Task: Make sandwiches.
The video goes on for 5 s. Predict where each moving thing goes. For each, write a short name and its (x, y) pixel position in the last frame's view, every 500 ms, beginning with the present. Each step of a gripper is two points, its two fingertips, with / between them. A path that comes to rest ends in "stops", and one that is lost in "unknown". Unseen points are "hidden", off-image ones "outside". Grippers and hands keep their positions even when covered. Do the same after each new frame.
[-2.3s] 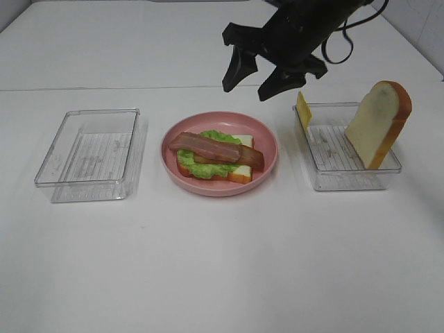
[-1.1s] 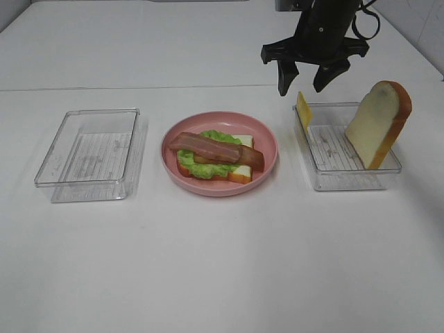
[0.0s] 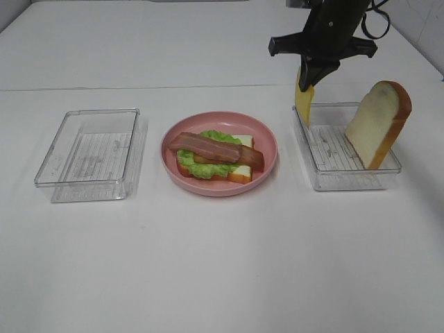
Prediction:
yellow cheese slice: (304, 96) (245, 78) (197, 118) (207, 135) (218, 143) stops
white bread slice: (379, 124) (379, 124) (379, 124) (379, 124) (379, 124) (379, 124) (379, 124) (379, 124) (379, 124) (374, 119) (338, 86)
black robot gripper: (302, 91)/(311, 87) (248, 68)/(257, 65) (198, 110)/(206, 107) (205, 126)/(223, 124) (224, 113)/(259, 114) (269, 83)/(313, 82) (338, 66)/(384, 68) (383, 66)/(427, 67) (379, 98)/(413, 95) (379, 100)/(397, 93) (348, 66)/(366, 62)

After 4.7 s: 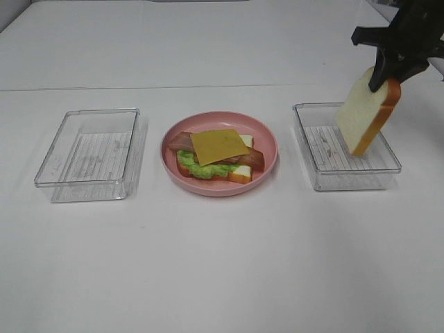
white bread slice: (368, 110) (310, 81) (247, 113) (206, 137) (211, 143) (213, 146) stops
black robot gripper: (373, 91)/(391, 85) (323, 60)/(342, 58) (261, 94)/(278, 97) (221, 118)/(242, 126) (227, 120)/(262, 135) (250, 120)/(297, 130) (304, 92)/(360, 92) (394, 153)/(423, 151) outside outside outside

